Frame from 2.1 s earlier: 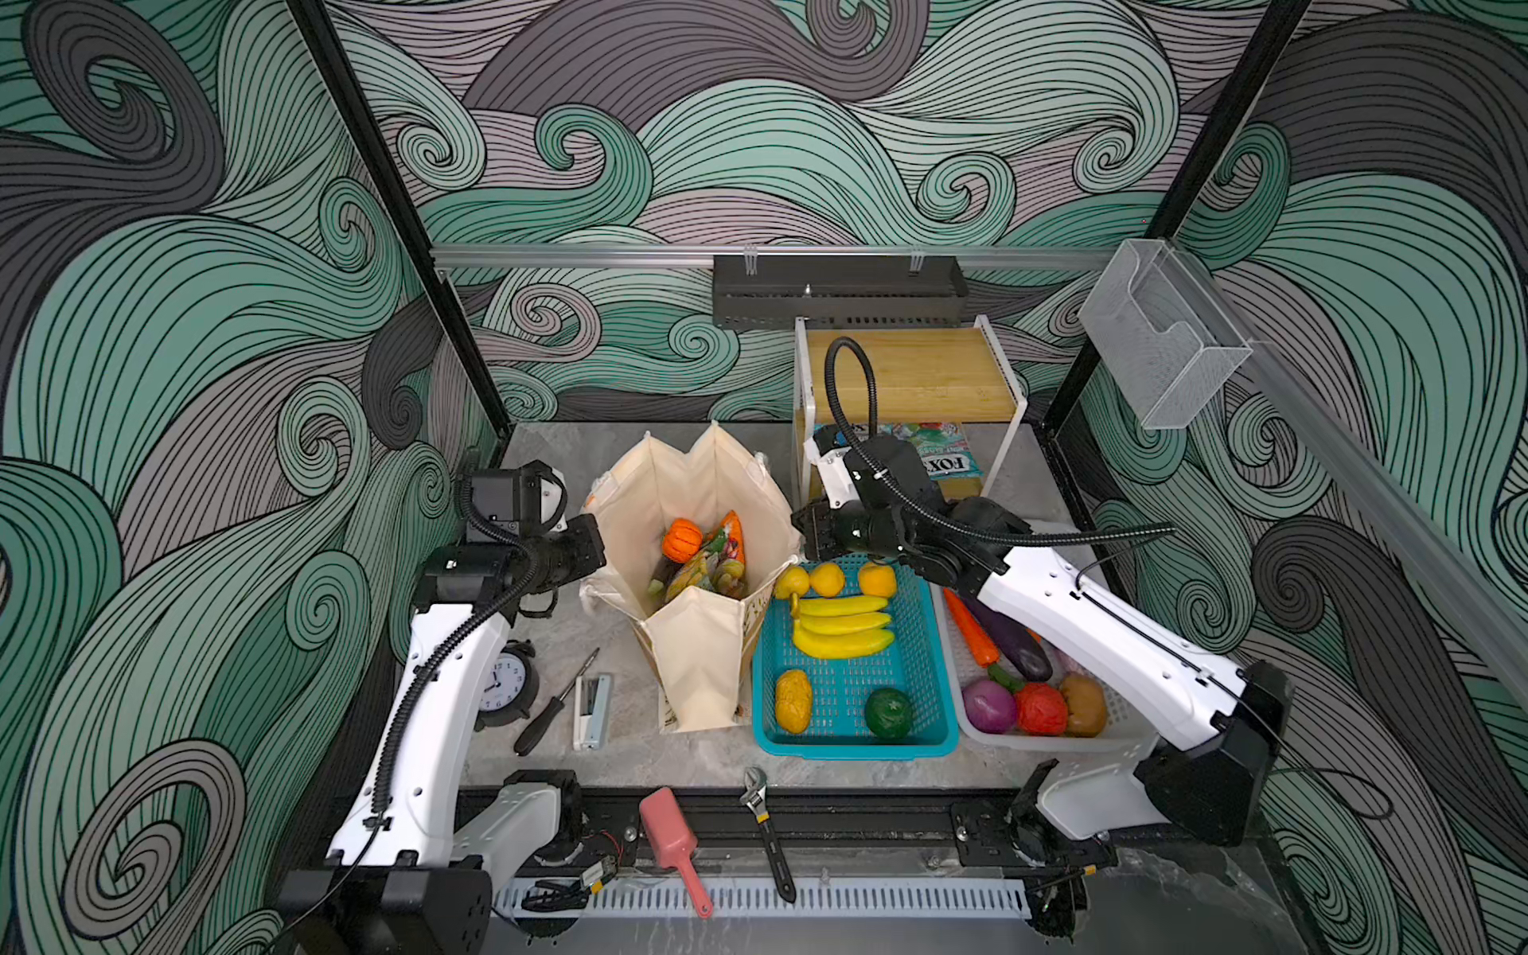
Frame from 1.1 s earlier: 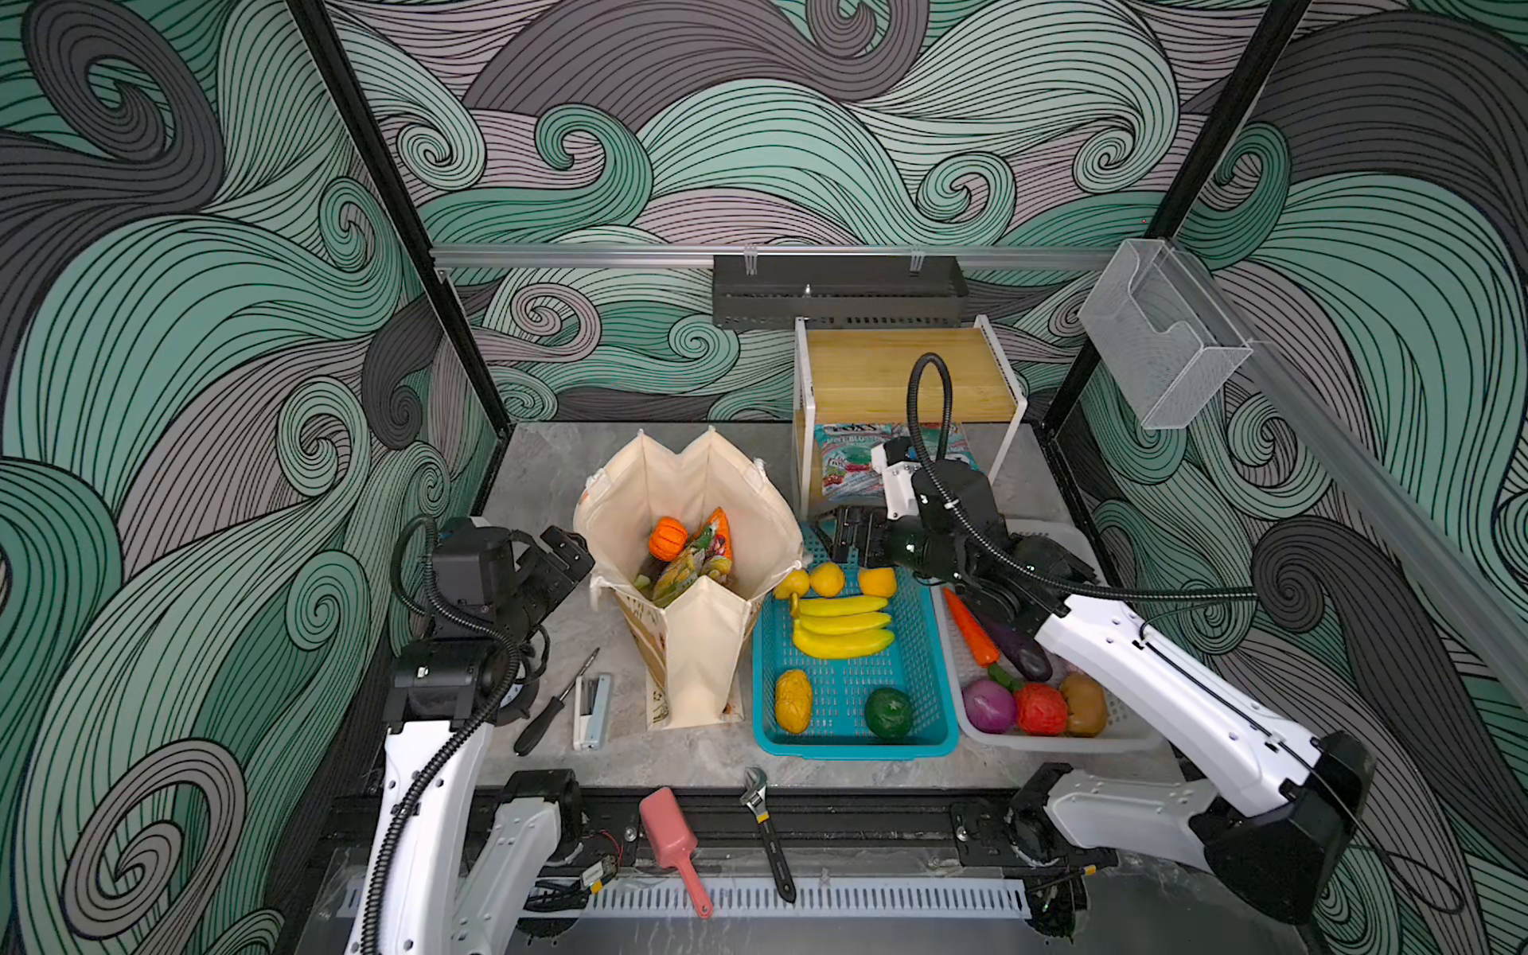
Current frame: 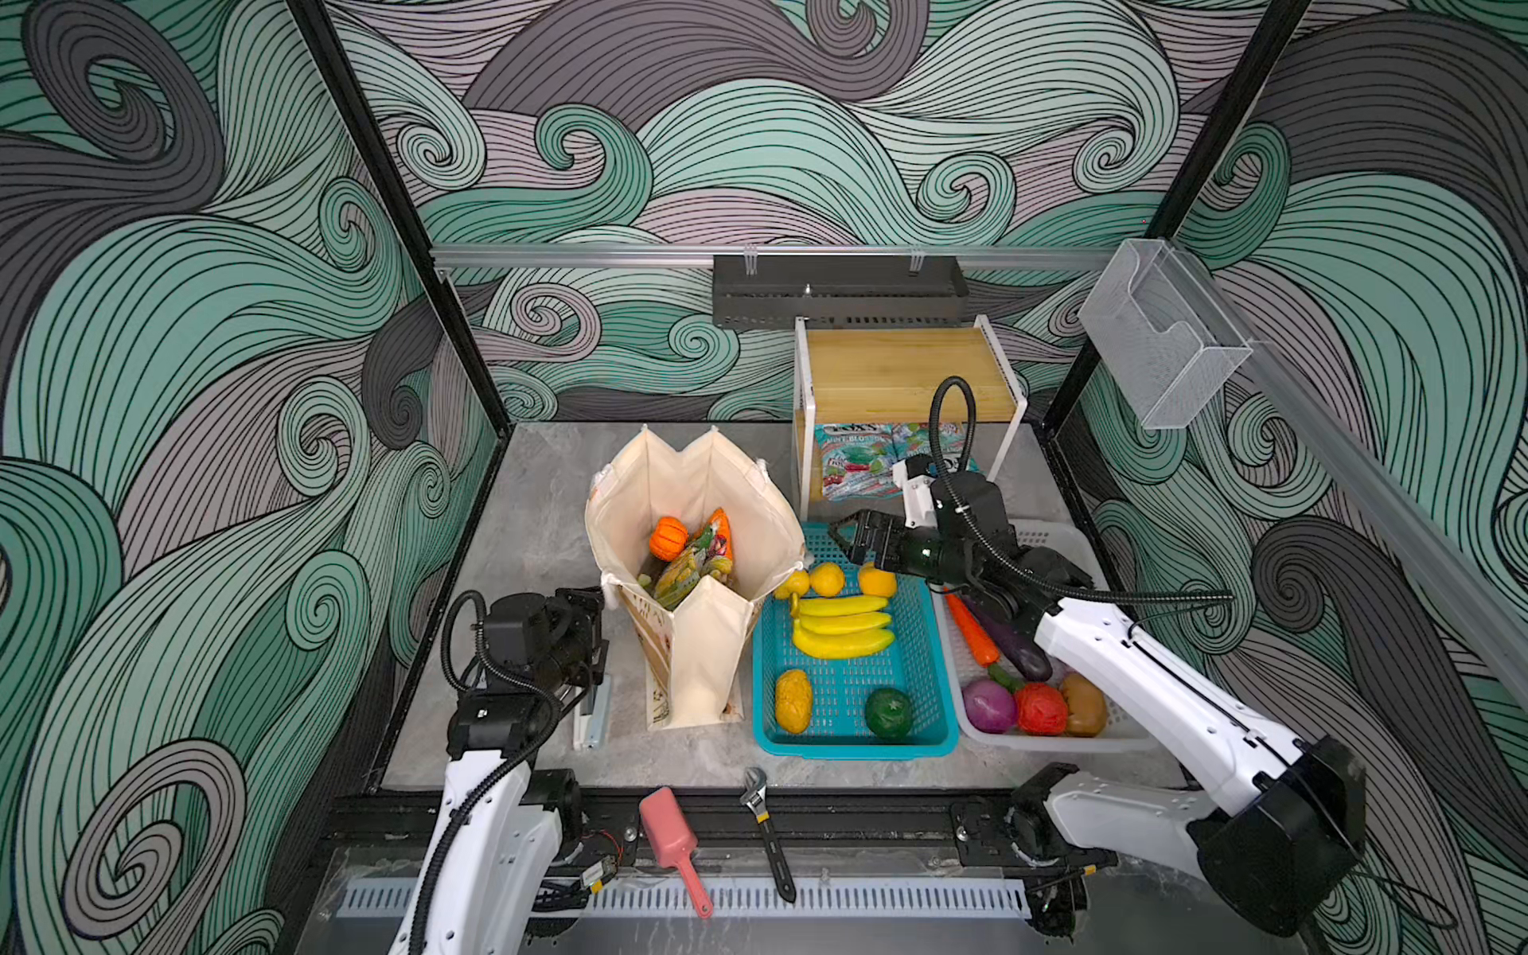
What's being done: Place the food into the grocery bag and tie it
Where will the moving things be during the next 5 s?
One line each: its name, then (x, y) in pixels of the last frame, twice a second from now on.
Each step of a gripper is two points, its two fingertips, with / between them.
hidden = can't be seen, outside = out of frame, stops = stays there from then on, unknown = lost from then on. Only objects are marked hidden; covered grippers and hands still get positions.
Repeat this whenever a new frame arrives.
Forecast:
robot's left gripper: (606, 640)/(606, 588) (618, 603)/(615, 575) (576, 562)/(577, 555) (548, 545)/(550, 541) (552, 549)/(554, 545) (539, 549)/(542, 546) (540, 545)/(543, 542) (562, 515)/(565, 513) (604, 498)/(607, 496) (650, 482)/(654, 481) (685, 498)/(689, 498)
robot's right gripper: (831, 529)/(878, 539) (826, 529)/(872, 539) (814, 535)/(853, 549) (798, 546)/(820, 563) (768, 557)/(773, 563) (797, 553)/(797, 554) (832, 539)/(833, 539) (830, 497)/(831, 497) (761, 497)/(762, 496) (713, 519)/(713, 518) (703, 500)/(704, 500)

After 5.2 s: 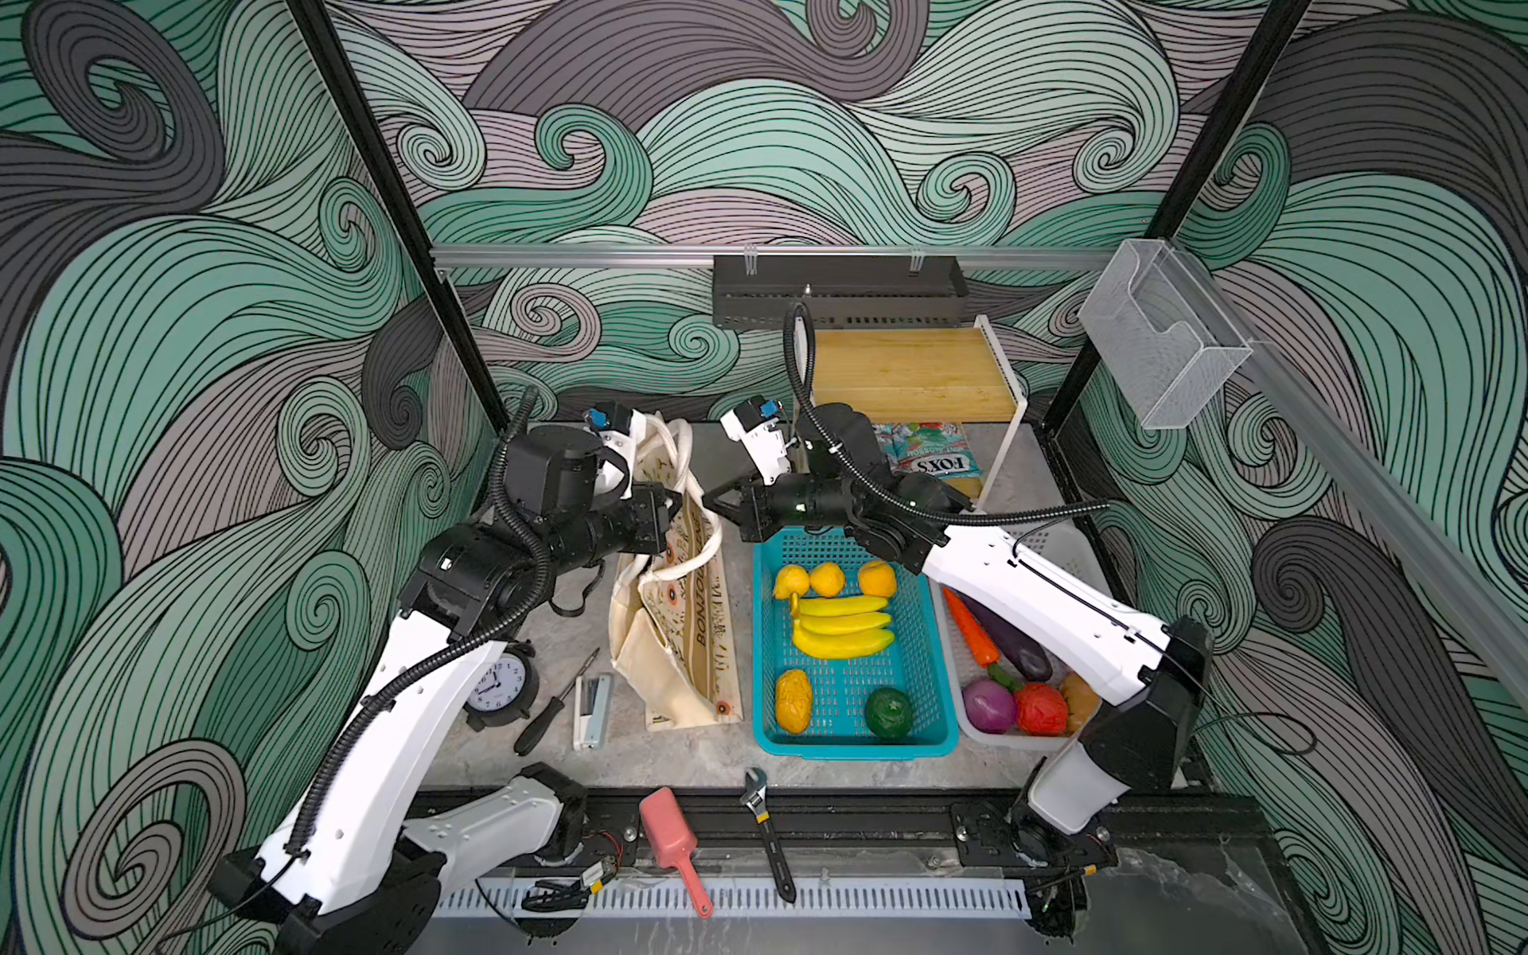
robot's left gripper: (675, 500)/(681, 500) (649, 488)/(698, 488) (655, 451)/(705, 438) (642, 443)/(681, 429) (648, 436)/(662, 427) (667, 434)/(669, 433) (672, 440)/(674, 438) (676, 449)/(678, 448) (680, 452)/(681, 451) (657, 455)/(658, 453) (614, 453)/(616, 452)
robot's right gripper: (704, 501)/(705, 501) (707, 501)/(708, 501) (714, 507)/(715, 506) (715, 518)/(716, 517) (714, 520)/(714, 520) (713, 535)/(736, 511) (749, 519)/(770, 492) (706, 542)/(715, 509) (663, 570)/(666, 516) (652, 529)/(653, 527) (718, 521)/(720, 519)

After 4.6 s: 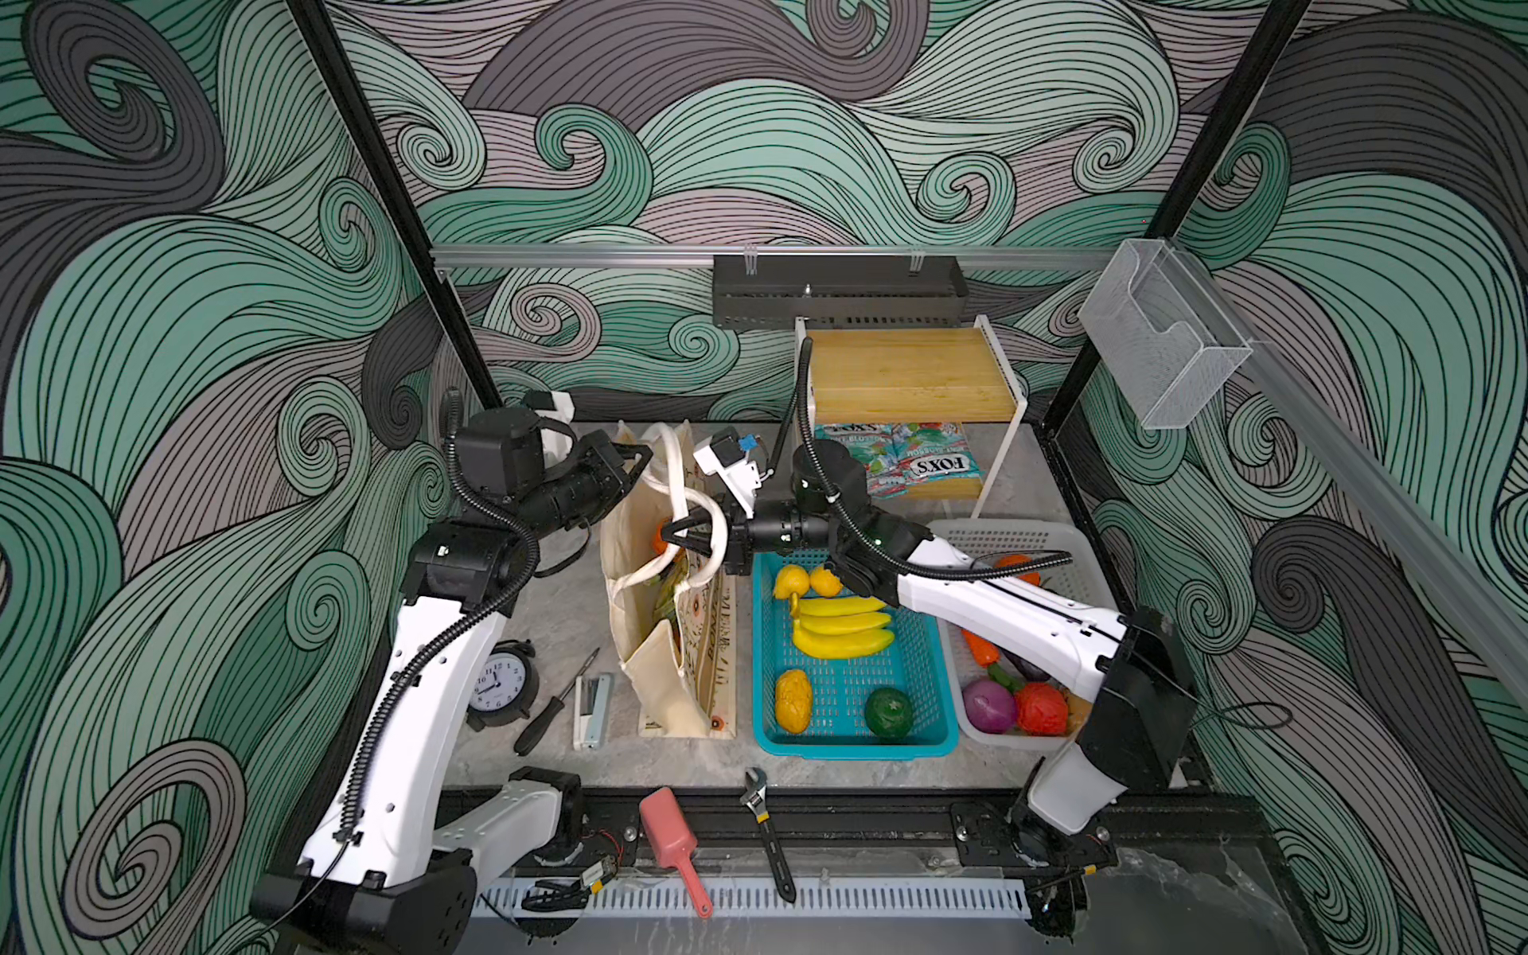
cream floral tote bag: (671, 583) (669, 568) (667, 553) (650, 533) (623, 511) stops
robot's left gripper: (645, 454)/(646, 453) (601, 452)/(603, 451) (548, 430)/(549, 428) (508, 415)/(510, 412) (486, 428)/(488, 426) (484, 449)/(486, 446) (487, 473)/(488, 471) (495, 476)/(498, 468) (481, 509)/(501, 452) (440, 534)/(479, 478) (528, 576)/(584, 546)
robot's right gripper: (663, 531)/(665, 528) (734, 519)/(737, 517) (769, 483)/(773, 483) (735, 424)/(739, 423) (725, 410)/(728, 409) (716, 406)/(719, 405) (712, 401)/(715, 401) (714, 401)/(720, 399) (693, 419)/(730, 398) (788, 474)/(848, 440) (937, 534)/(999, 536)

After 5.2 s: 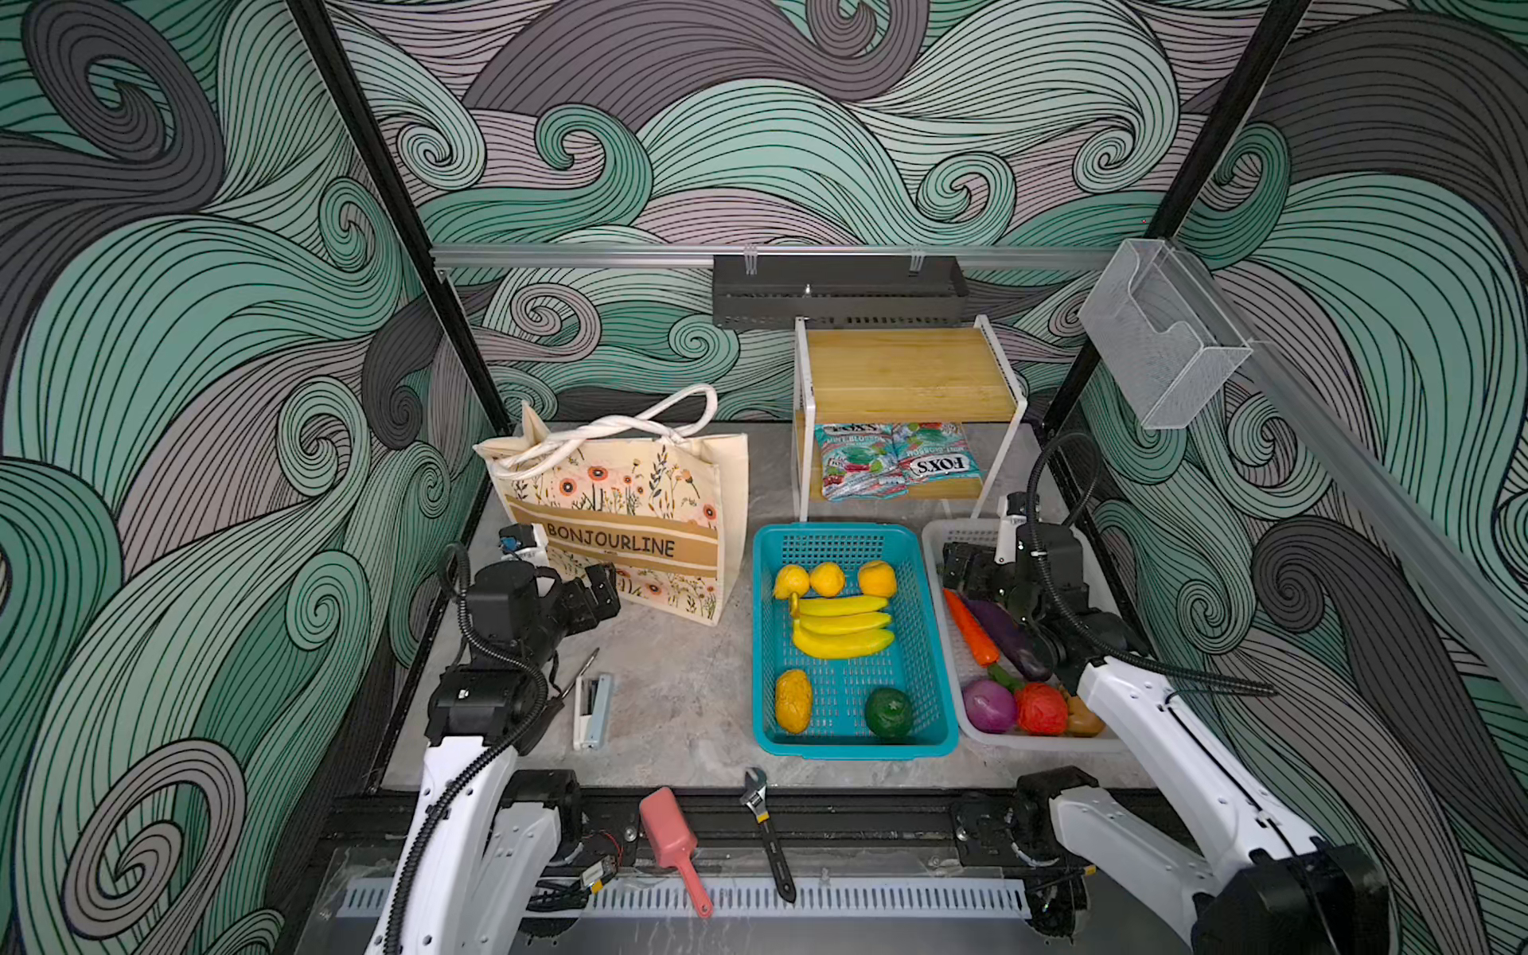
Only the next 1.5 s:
robot's left gripper: (553, 586)/(612, 567) (533, 560)/(598, 542) (544, 560)/(604, 552) (545, 557)/(602, 548)

